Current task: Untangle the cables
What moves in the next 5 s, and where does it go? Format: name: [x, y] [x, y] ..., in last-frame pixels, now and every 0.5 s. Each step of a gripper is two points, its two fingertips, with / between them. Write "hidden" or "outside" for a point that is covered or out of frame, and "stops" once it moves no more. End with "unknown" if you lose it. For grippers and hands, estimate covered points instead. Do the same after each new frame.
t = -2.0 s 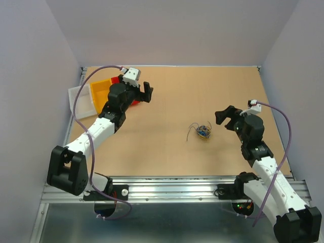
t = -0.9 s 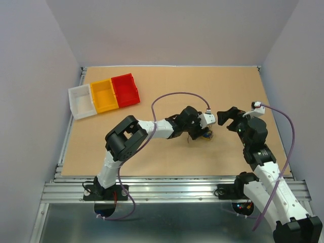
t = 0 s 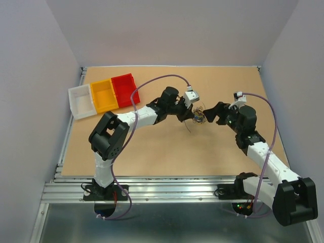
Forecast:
blue cable: [198, 117] [195, 115] [212, 101] [198, 111] [186, 121] [190, 114] [194, 108] [200, 107] [199, 111] [186, 118] [183, 117]
dark purple cable: [197, 116] [195, 114] [212, 98] [194, 110] [183, 122] [188, 115] [193, 108] [198, 106] [199, 112] [186, 120] [184, 116]
long yellow cable: [199, 116] [196, 114] [213, 98] [195, 108] [186, 118] [189, 112] [192, 106] [196, 103] [202, 109] [186, 116] [184, 112]
thin yellow cable: [199, 116] [196, 114] [213, 98] [195, 108] [186, 118] [191, 113] [196, 107] [201, 105] [202, 109] [186, 116] [186, 113]
robot's left gripper: [194, 116]/[194, 116] [192, 114]/[192, 114] [160, 91]/[165, 93] [172, 96]/[179, 103] [183, 104]/[187, 113] [184, 110]/[184, 110] [168, 96]/[168, 96] [147, 82]/[147, 82] [167, 96]/[175, 106] [181, 106]/[186, 119] [177, 105]/[177, 105]
robot's right gripper: [203, 111]/[214, 112] [199, 118]/[200, 118] [214, 105]/[214, 105] [202, 114]/[202, 114] [191, 122]/[191, 122] [193, 117]/[193, 117] [206, 111]/[206, 111] [217, 109]/[217, 109] [198, 116]/[198, 116] [190, 117]/[191, 117] [199, 115]/[199, 115]

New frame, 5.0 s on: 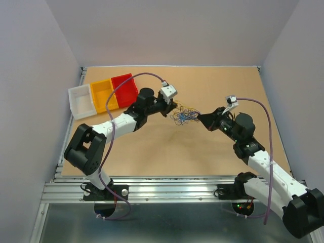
blue cable: [183, 117] [169, 108] [173, 119] [181, 137] [174, 134] [170, 131] stops
dark purple cable: [184, 116] [156, 102] [164, 112] [172, 122] [180, 111] [205, 108] [207, 111] [195, 116] [192, 117] [194, 110] [177, 102]
long yellow cable: [184, 112] [160, 98] [169, 100] [178, 97] [171, 71] [163, 76] [174, 108] [178, 120] [178, 121] [178, 119] [172, 113]
thin yellow cable: [186, 113] [161, 100] [170, 103] [178, 103] [176, 83] [186, 84] [192, 107] [188, 119] [185, 123] [186, 123] [181, 117]
robot's left gripper: [177, 105]/[177, 105] [161, 93]/[161, 93] [171, 95]/[171, 95] [182, 89]/[182, 89] [176, 46]/[176, 46] [149, 40]/[149, 40] [176, 88]/[181, 93] [184, 100]/[190, 112] [193, 112]/[193, 112] [182, 96]/[182, 96] [170, 90]/[170, 90]
robot's right gripper: [199, 115]/[199, 115] [214, 110]/[225, 112] [189, 121]/[198, 119] [173, 117]/[177, 114] [178, 107]/[178, 107] [213, 103]/[213, 103] [211, 107]/[211, 107] [194, 112]/[194, 112] [188, 112]/[188, 112] [202, 110]/[203, 110] [213, 116]/[213, 116]

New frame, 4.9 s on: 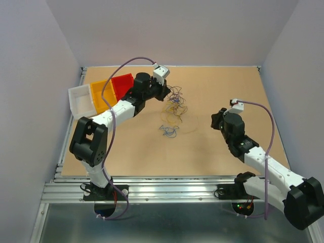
blue cable: [170, 131] [170, 132] [170, 133] [170, 133] [170, 133] [171, 133] [173, 134] [175, 135] [175, 135] [173, 136] [155, 129]
dark purple cable: [176, 100] [182, 109] [188, 117] [188, 117] [188, 116] hidden [189, 118] stops
long yellow cable: [173, 112] [170, 116] [168, 119] [168, 117] [168, 116] [170, 116] [172, 117] stops
thin yellow cable: [181, 116] [181, 120] [180, 123] [180, 122] [179, 121] hidden hidden hidden [186, 120] stops
robot's left gripper: [171, 90]/[171, 90] [178, 95]/[182, 99] [162, 96]/[174, 108] [160, 121]/[168, 133] [134, 95]/[147, 104] [134, 97]/[147, 105] [156, 112]/[164, 125] [162, 127]/[169, 140] [166, 126]/[173, 139] [174, 134]/[174, 135] [158, 129]/[158, 129]
robot's right gripper: [213, 115]/[213, 115] [195, 120]/[204, 120] [189, 121]/[199, 120] [186, 123]/[195, 121] [168, 139]/[173, 134] [171, 137]/[171, 137] [175, 122]/[175, 122] [190, 117]/[190, 117] [197, 116]/[197, 116] stops

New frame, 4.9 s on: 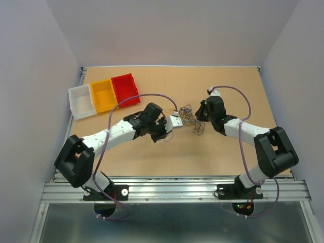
blue cable: [165, 135] [117, 105] [99, 103] [84, 102] [85, 104] [85, 104] [85, 104] [85, 104] [85, 104] hidden hidden
long yellow cable: [173, 117] [173, 117] [173, 117] [173, 117] [173, 117] [174, 120] [174, 120] [174, 120] [174, 120] [149, 93] [129, 78]
thin yellow cable: [186, 120] [186, 120] [186, 120] [186, 120] [186, 120] [186, 120] [186, 120] [186, 120] [186, 120] [203, 114] [212, 114]
robot's left gripper: [165, 137]/[165, 137] [120, 105]/[120, 105] [82, 90]/[82, 90] [75, 95]/[84, 96] [113, 81]/[124, 86] [167, 95]/[176, 104] [167, 104]/[175, 113] [166, 103]/[173, 112] [169, 115]/[169, 115] [151, 79]/[151, 79] [125, 54]/[125, 54]
robot's right gripper: [197, 113]/[197, 113] [196, 113]/[196, 113] [195, 114]/[195, 114] [195, 114]/[195, 114] [194, 114]/[194, 114] [194, 115]/[194, 115] [194, 116]/[194, 116] [195, 117]/[195, 117] [197, 115]/[197, 115] [217, 112]/[217, 112] [218, 113]/[218, 113]

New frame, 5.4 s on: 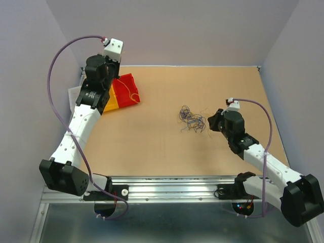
long yellow cable: [127, 88] [116, 92] [117, 78] [126, 90] [127, 93] stops
thin yellow cable: [206, 120] [204, 120] [204, 120] [204, 120] [204, 120] [200, 121] [191, 124] [184, 126] [186, 124] [188, 122] [188, 122]
robot's left gripper: [115, 61]/[115, 61] [106, 62]/[106, 62] [116, 55]/[116, 55] [121, 78]/[121, 78] [125, 86]/[125, 86] [121, 81]/[131, 87] [171, 95]/[177, 108] [171, 98]/[178, 112] [178, 109]/[180, 118] [184, 122]/[184, 122] [185, 123]/[185, 125]
robot's right gripper: [209, 118]/[209, 118] [207, 117]/[207, 117] [206, 118]/[206, 118] [206, 118]/[206, 118] [206, 118]/[206, 118] [200, 120]/[200, 120] [191, 121]/[191, 121] [190, 124]/[190, 124] [187, 125]/[187, 125] [187, 124]/[187, 124] [184, 124]/[184, 124]

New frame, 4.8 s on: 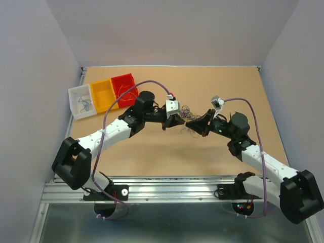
thin yellow cable: [188, 122] [188, 122] [188, 122] [188, 122] [188, 122] [187, 119] [181, 106] [175, 93] [160, 67] [139, 58] [125, 87]
robot's left gripper: [185, 123]/[185, 123] [187, 125]/[187, 133] [195, 130]/[194, 137] [196, 130]/[195, 133] [196, 130]/[196, 133] [195, 126]/[195, 133] [195, 130]/[195, 130] [172, 94]/[172, 94] [172, 67]/[172, 67] [144, 54]/[144, 54] [128, 74]/[128, 74]
robot's right gripper: [185, 124]/[185, 124] [185, 122]/[185, 122] [187, 124]/[187, 124] [188, 124]/[188, 124] [189, 123]/[189, 123] [191, 121]/[191, 121] [190, 122]/[192, 118] [189, 122]/[195, 114] [178, 114]/[185, 110] [176, 108]/[184, 105] [178, 108]/[186, 105]

